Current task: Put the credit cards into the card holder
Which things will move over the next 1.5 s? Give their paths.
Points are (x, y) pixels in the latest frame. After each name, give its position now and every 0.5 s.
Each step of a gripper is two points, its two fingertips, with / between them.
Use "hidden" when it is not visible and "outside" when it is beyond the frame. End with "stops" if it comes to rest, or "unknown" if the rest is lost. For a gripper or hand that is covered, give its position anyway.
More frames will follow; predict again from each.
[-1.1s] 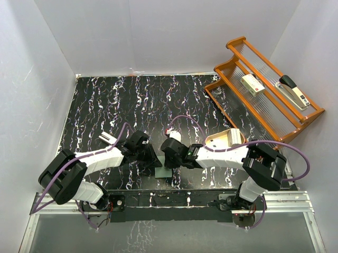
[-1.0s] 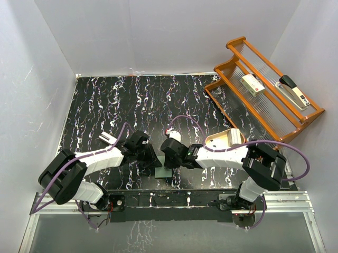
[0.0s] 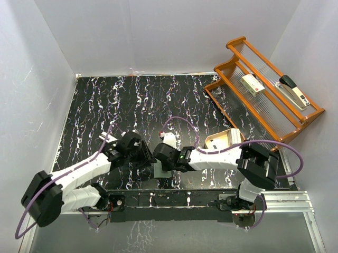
robot's left gripper: (150, 164)/(156, 161) (134, 148)/(151, 140) (120, 134)/(137, 132) (116, 137)/(134, 135)
robot's right gripper: (163, 166)/(165, 166) (155, 158)/(172, 155) (169, 136)/(187, 134) (169, 139)/(188, 137)

